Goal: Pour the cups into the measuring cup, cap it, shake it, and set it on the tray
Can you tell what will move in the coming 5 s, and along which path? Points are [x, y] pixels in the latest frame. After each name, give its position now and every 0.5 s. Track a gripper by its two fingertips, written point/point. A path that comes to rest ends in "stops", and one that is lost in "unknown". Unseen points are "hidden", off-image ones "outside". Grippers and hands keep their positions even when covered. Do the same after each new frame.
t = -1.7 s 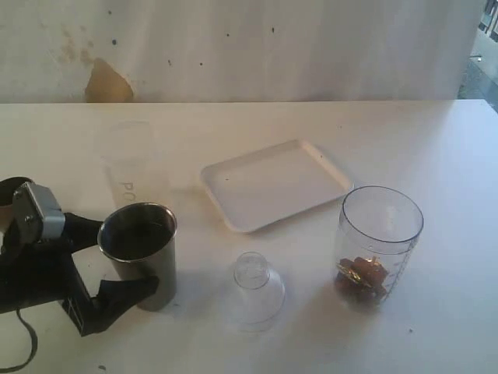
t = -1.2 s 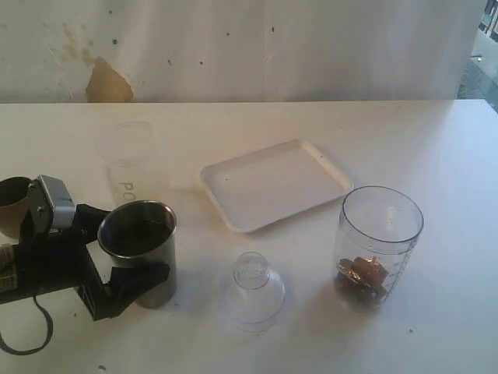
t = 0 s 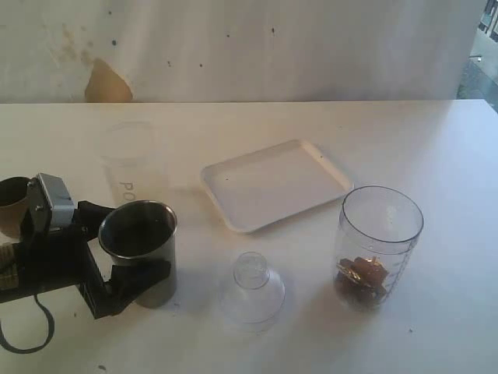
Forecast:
stainless steel cup: [141, 251] [143, 250] [149, 245] [152, 239] [146, 185] [245, 157] [301, 145] [329, 144] [335, 144] [344, 136] [354, 121]
robot's left gripper: [139, 218]/[169, 268] [139, 217]/[169, 269] [159, 226]/[179, 272] [165, 225]/[184, 264] [163, 172]/[185, 210] [254, 117]/[279, 163] [313, 142]/[336, 184] [330, 133]/[350, 180] [334, 126]/[349, 177] [345, 130]/[359, 182] [351, 101]/[368, 155]

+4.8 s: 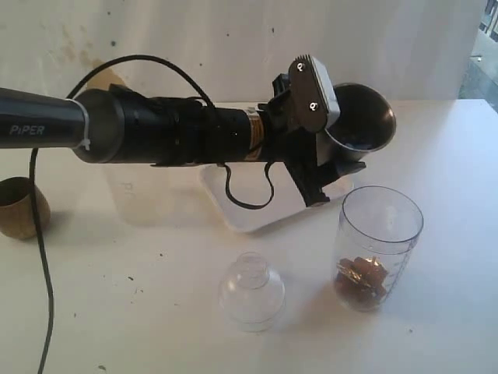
stainless steel cup: [349, 132] [358, 132] [361, 140] [360, 143] [356, 144] [355, 142] [359, 133] [335, 102] [312, 72] [242, 36] [107, 55]
robot's left gripper: [347, 113]/[364, 165] [361, 114]/[371, 171] [364, 114]/[367, 174] [364, 114]/[361, 173] [363, 110]/[352, 168] [366, 102]/[351, 158] [374, 93]/[358, 150] [347, 87]/[373, 136] [306, 66]/[351, 84] outside/[308, 8] [101, 45]/[157, 70]

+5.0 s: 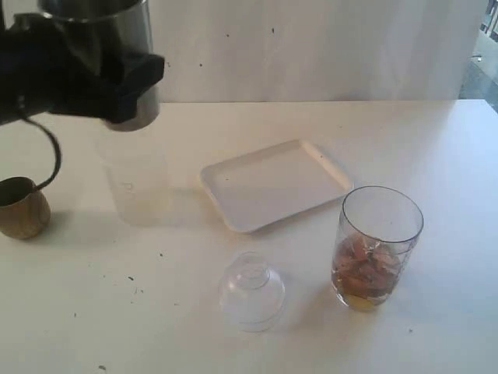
stainless steel cup: [107, 55] [95, 120] [83, 184] [73, 235] stops
robot's left gripper: [101, 45]/[157, 70] [33, 183]/[86, 203] [54, 207]/[102, 220] [68, 227]/[113, 242] [67, 225]/[113, 240] [49, 221]/[114, 239] [27, 190]/[98, 216] outside/[32, 170] outside outside outside

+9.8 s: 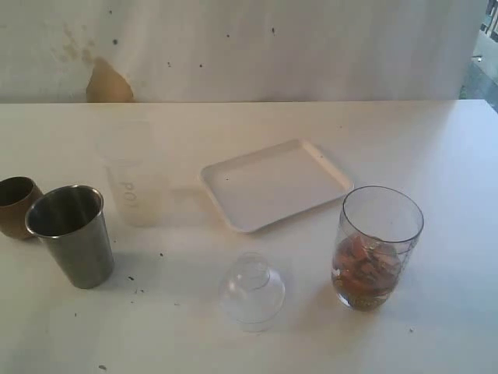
clear domed shaker lid: [251, 293] [251, 293] [251, 293] [251, 293] [251, 292] [251, 291] [251, 291] [251, 291] [250, 270] [249, 248] [270, 208]
robot's right gripper: outside [430, 10]/[478, 6] [229, 217]/[262, 184] [231, 273]/[262, 243] [227, 285]/[258, 256] [225, 269]/[257, 240] [233, 285]/[265, 257] [235, 286]/[265, 260] [234, 294]/[263, 269] [232, 272]/[260, 248] [269, 208]/[303, 181]

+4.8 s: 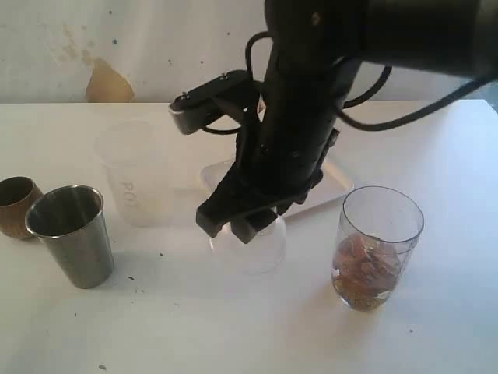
clear domed shaker lid: [248, 235] [303, 166] [372, 195] [392, 196] [417, 216] [401, 216] [390, 207] stops
robot's right gripper: [239, 238]/[271, 211] [295, 164]/[335, 141] [377, 192]/[419, 174] [383, 192]/[426, 174] [409, 218]/[453, 197] [393, 210]/[436, 191] [386, 201]/[427, 182] [384, 199]/[426, 179] [383, 202]/[424, 183] [380, 197]/[420, 177] [377, 191]/[423, 167]

